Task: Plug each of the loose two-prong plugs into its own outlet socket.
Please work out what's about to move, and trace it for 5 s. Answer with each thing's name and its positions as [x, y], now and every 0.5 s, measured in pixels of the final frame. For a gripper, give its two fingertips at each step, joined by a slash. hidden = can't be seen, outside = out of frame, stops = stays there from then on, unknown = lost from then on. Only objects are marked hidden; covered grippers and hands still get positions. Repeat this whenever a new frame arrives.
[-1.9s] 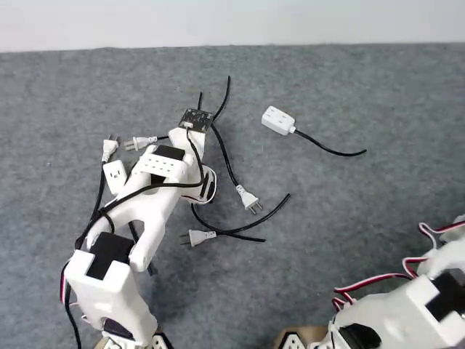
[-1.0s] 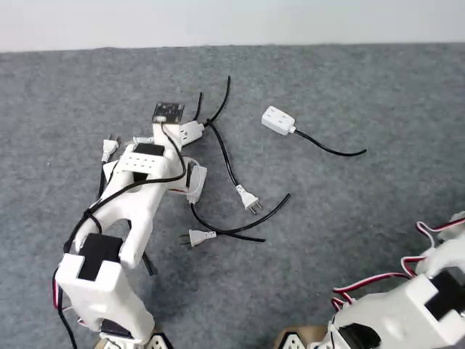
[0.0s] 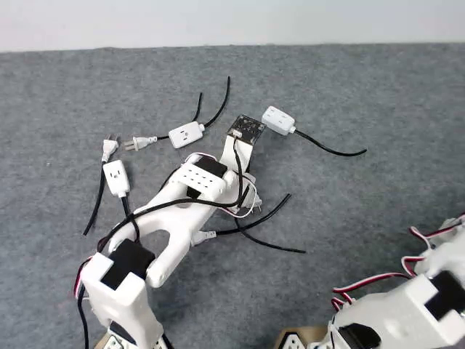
white outlet socket with black cord: [239, 194] [240, 195] [240, 195] [240, 195] [236, 193] [235, 193] [235, 193] [232, 193] [225, 192] stops
left gripper: [226, 190]/[234, 194] [238, 192]/[246, 196] [248, 193]/[257, 196] [253, 191]/[262, 194] [268, 195]/[277, 199] [253, 192]/[262, 195] [198, 189]/[208, 192] [135, 192]/[144, 193] [130, 195]/[140, 197] stops
right gripper: outside outside outside outside outside outside [359, 188]/[382, 192] [274, 177]/[300, 176] [248, 186]/[273, 183] [234, 192]/[255, 188] [245, 191]/[256, 189]

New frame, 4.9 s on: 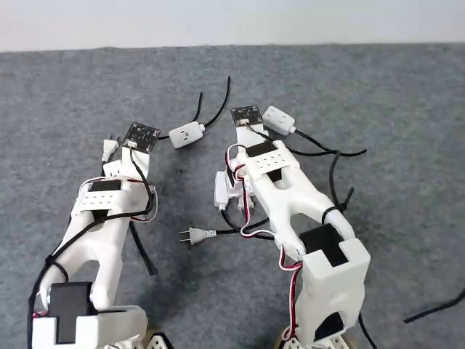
white two-prong plug with black cord: [246, 197] [262, 190] [316, 216] [339, 239] stops
left gripper: [128, 197]/[137, 199] [128, 197]/[137, 199] [128, 197]/[137, 199] [128, 197]/[137, 199] [126, 197]/[135, 199] [125, 197]/[135, 199] [125, 197]/[135, 199] [125, 197]/[134, 198] [125, 197]/[134, 198] [126, 197]/[135, 198] [160, 192]/[169, 193]
right gripper: [242, 193]/[253, 190] [259, 182]/[269, 182] [314, 206]/[324, 206] [334, 225]/[344, 226] [334, 217]/[349, 218] [331, 221]/[348, 220] [328, 224]/[347, 223] [326, 228]/[347, 226] [328, 232]/[346, 229] [333, 231]/[345, 230] [335, 230]/[346, 230]

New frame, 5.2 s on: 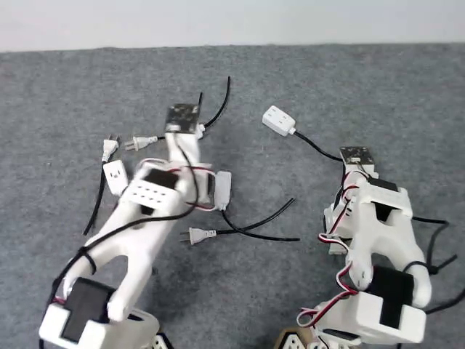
white outlet socket with black cord: [222, 192] [222, 192] [223, 192] [223, 193] [246, 191] [261, 188] [262, 186] [270, 188] hidden hidden [268, 189]
white two-prong plug with black cord: [202, 236] [202, 236] [202, 236] [202, 236] [202, 236] [202, 236] [202, 236] [202, 236] [198, 228] [184, 227] [166, 225]
left gripper: [182, 189]/[191, 190] [194, 189]/[206, 189] [202, 190]/[215, 190] [205, 192]/[217, 191] [227, 198]/[238, 198] [243, 194]/[253, 196] [242, 186]/[252, 187] [256, 187]/[266, 188] [294, 204]/[303, 207] [283, 215]/[291, 219] [260, 242]/[267, 247]

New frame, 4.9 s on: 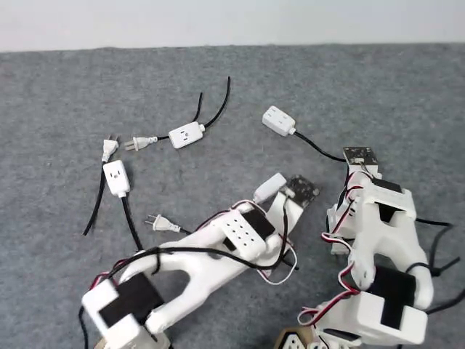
white outlet socket with black cord: [268, 189] [268, 189] [267, 188] [273, 192] [294, 203] [296, 201] stops
left gripper: [260, 242]/[267, 247] [254, 229]/[268, 233] [241, 189]/[273, 188] [256, 189]/[283, 191] [283, 201]/[298, 211] [284, 198]/[299, 208] [284, 194]/[301, 204] [279, 184]/[298, 194] [274, 174]/[295, 184] [281, 176]/[302, 186] [286, 184]/[308, 195]

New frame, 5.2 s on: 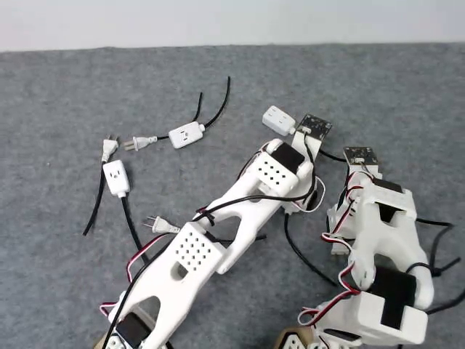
white outlet socket with black cord: [296, 199] [296, 199] [292, 197] [291, 196] [289, 196] [288, 195] [286, 194] [286, 194] [291, 196] [299, 200] [300, 200]
left gripper: [287, 188]/[309, 198] [287, 183]/[308, 194] [285, 182]/[307, 193] [281, 176]/[301, 185] [281, 179]/[301, 188] [283, 184]/[302, 193] [288, 180]/[301, 186] [283, 177]/[294, 181] [286, 182]/[296, 186] [291, 187]/[301, 190] [296, 189]/[306, 193]

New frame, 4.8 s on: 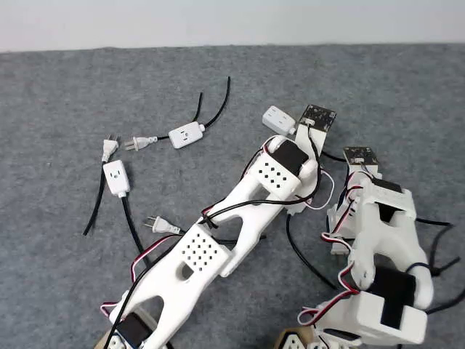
white two-prong plug with black cord: [340, 241] [346, 242] [352, 230] [360, 201] [367, 172] [339, 171] [302, 176] [303, 188] [341, 205] hidden hidden
left gripper: [293, 185]/[302, 189] [302, 194]/[311, 199] [308, 205]/[317, 210] [310, 219]/[318, 225] [312, 233]/[319, 240] [232, 234]/[240, 239] [131, 232]/[141, 234] [112, 233]/[122, 234] [114, 232]/[124, 234] [115, 230]/[125, 232] [116, 229]/[126, 231]
right gripper: [337, 230]/[348, 230] [343, 231]/[354, 232] [350, 220]/[361, 221] [357, 192]/[368, 193] [363, 164]/[374, 165] [335, 163]/[346, 163] [299, 168]/[310, 168] [299, 182]/[310, 182] [343, 205]/[354, 206] [373, 236]/[384, 239] [387, 246]/[398, 249]

